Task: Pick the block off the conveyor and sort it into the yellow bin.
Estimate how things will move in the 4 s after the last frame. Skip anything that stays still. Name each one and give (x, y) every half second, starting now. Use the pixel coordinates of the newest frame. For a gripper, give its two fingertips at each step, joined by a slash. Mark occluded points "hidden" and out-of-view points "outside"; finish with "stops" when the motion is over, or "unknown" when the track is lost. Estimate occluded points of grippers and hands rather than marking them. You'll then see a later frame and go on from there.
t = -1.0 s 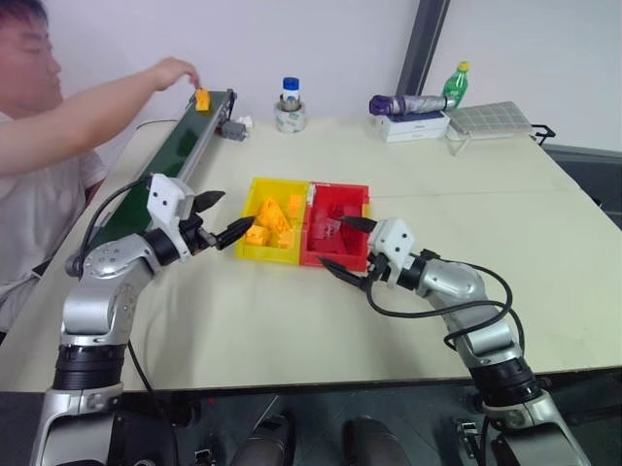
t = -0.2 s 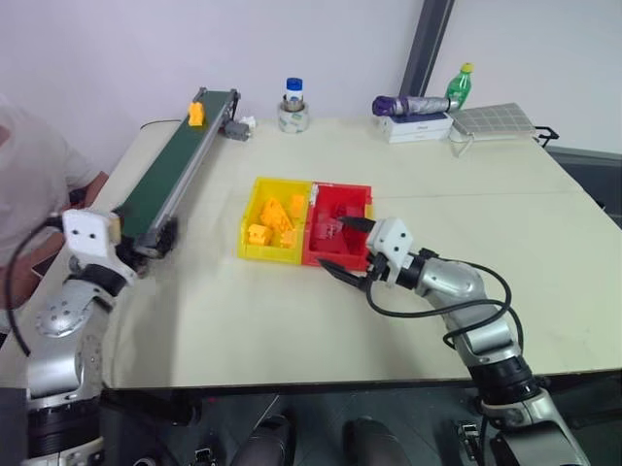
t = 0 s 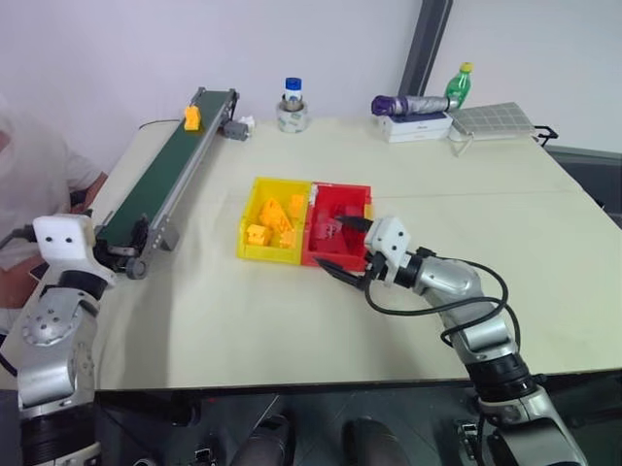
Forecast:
yellow block: (192, 118) (185, 129) (177, 141) (166, 154) (154, 171) (141, 186) (130, 203) (202, 188) (267, 214)
left gripper: (145, 216)/(91, 210) (131, 220)/(79, 217) (131, 212)/(80, 209) (138, 204)/(88, 198) (136, 181)/(102, 176) (156, 195)/(113, 190) (146, 196)/(119, 196) (220, 180)/(193, 176) (290, 189)/(258, 179)

